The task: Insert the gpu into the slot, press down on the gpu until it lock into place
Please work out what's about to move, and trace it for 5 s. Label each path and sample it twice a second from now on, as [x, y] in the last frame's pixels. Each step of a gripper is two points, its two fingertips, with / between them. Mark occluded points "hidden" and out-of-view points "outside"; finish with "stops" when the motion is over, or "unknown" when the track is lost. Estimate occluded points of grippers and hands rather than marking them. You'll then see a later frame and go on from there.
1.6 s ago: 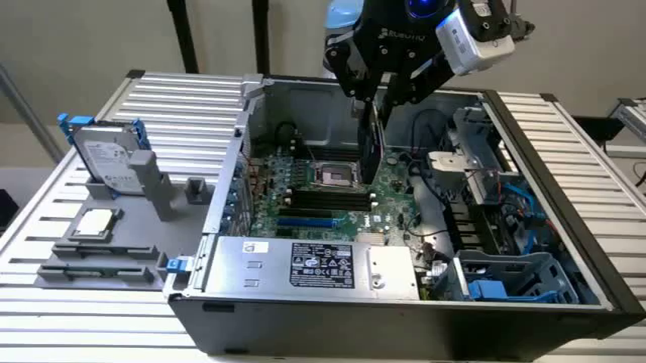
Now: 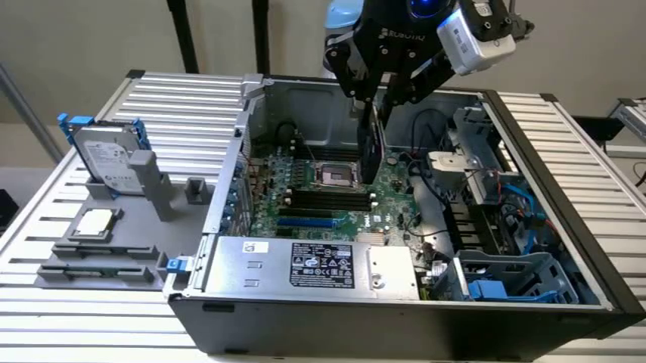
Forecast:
graphics card: [370, 137] [369, 137] [368, 136] [367, 136] [365, 135] [363, 134] [361, 133] [359, 132] stops

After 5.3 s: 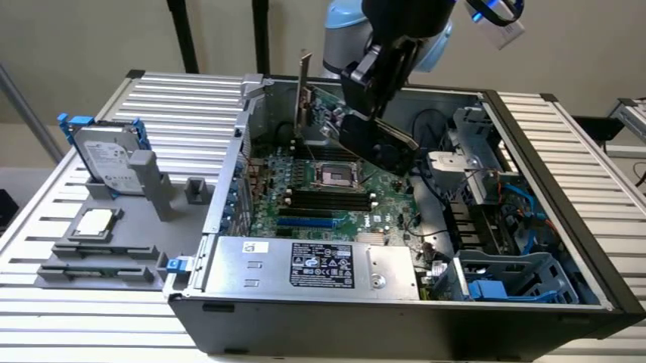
graphics card: [355, 130] [354, 130] [353, 130] [352, 130] [350, 132] [348, 135] [346, 138] [342, 143] [335, 148] [329, 154] [324, 160]
gripper: [367, 122]/[360, 128] [366, 120]/[360, 127] [364, 119]/[359, 127] [363, 121]/[359, 129] [361, 123]/[358, 131] [360, 125]/[358, 134] [359, 129]/[359, 138] [354, 133]/[354, 142] [347, 137]/[347, 146] [340, 142]/[340, 152] [336, 148]/[336, 158]

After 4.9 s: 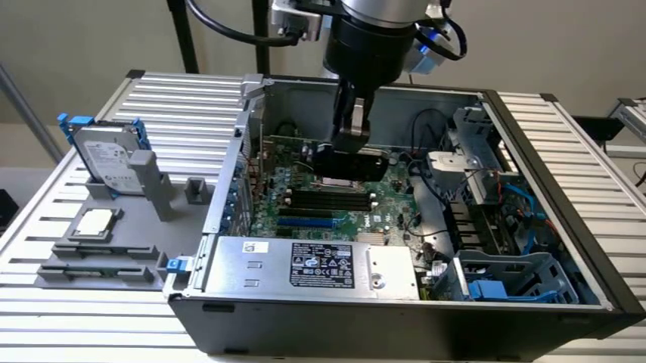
graphics card: [324, 159] [321, 165] [319, 170] [316, 175] [313, 180] [311, 185] [308, 189] [305, 192] stops
gripper: [337, 147]/[337, 156] [333, 153]/[333, 162] [330, 159]/[330, 168] [328, 164]/[328, 174] [327, 169]/[327, 179] [325, 174]/[325, 183] [323, 178]/[323, 187] [318, 181]/[318, 190] stops

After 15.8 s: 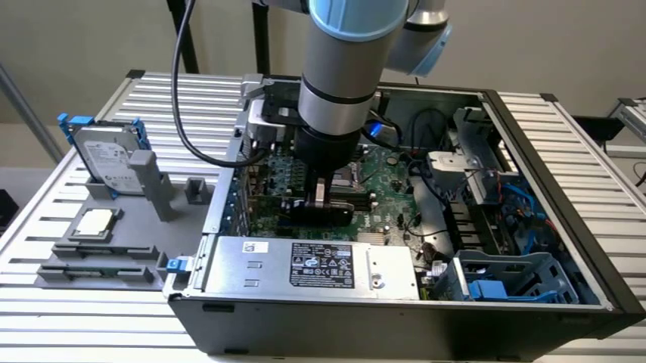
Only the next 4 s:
gripper: [312, 199]/[312, 208] [312, 199]/[312, 208] [312, 191]/[312, 204] [312, 183]/[312, 195] [307, 185]/[307, 187] [303, 188]/[303, 188] [303, 191]/[303, 192] stops

